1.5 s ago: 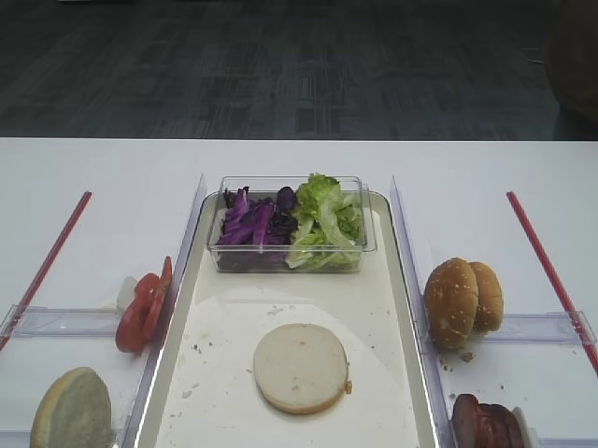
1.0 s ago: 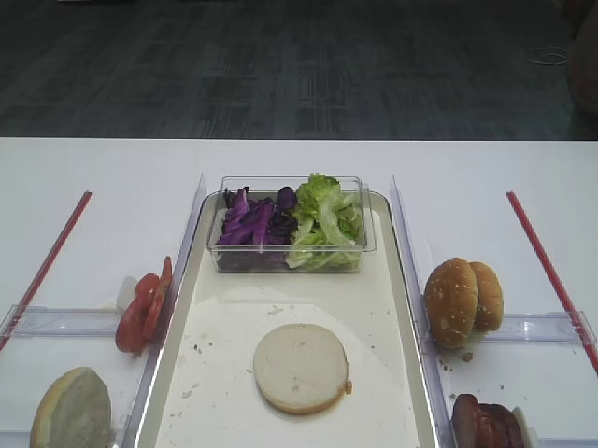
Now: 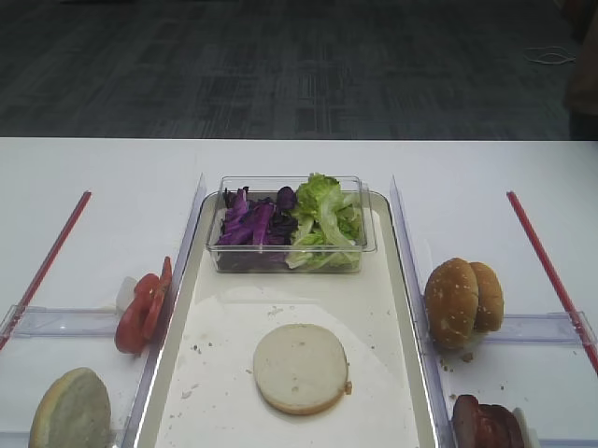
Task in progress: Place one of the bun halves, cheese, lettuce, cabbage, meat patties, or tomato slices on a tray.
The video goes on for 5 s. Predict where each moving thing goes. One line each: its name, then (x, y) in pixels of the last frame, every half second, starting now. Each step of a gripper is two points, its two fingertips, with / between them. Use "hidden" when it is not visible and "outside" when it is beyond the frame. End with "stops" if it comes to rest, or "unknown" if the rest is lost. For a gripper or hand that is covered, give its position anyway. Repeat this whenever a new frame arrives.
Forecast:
black robot gripper: outside outside outside (491, 135)/(573, 141) (395, 141)/(470, 142) (323, 168)/(393, 166) (298, 196)/(363, 193) (297, 213)/(355, 210) (295, 231)/(347, 228) (314, 237)/(345, 234) (325, 239)/(332, 238)

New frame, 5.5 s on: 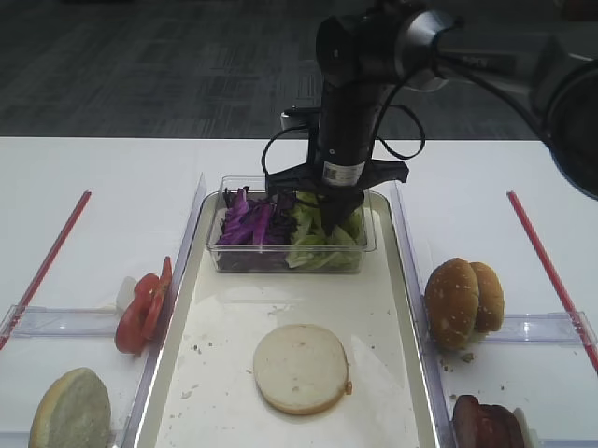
green lettuce leaf: (327, 217) (325, 192) (326, 184) (336, 225) (314, 274) (292, 321) (296, 332) (301, 342) (300, 347) stops
black robot gripper: (326, 235)/(331, 234) (323, 209)/(328, 208) (327, 205)/(331, 204) (341, 247)/(346, 246) (317, 295)/(322, 294) (295, 341)/(299, 340) (300, 350)/(305, 349) (305, 360)/(311, 358) (291, 367)/(330, 349) (290, 340)/(343, 318) (298, 289)/(352, 272)

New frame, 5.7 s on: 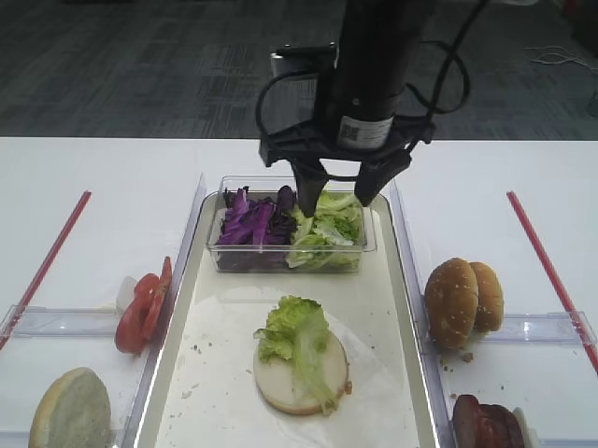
black robot gripper: (308, 217)/(364, 206) (389, 185)/(446, 182) (445, 167)/(502, 167) (482, 162)/(543, 162) (521, 160)/(591, 160) outside outside outside outside outside outside

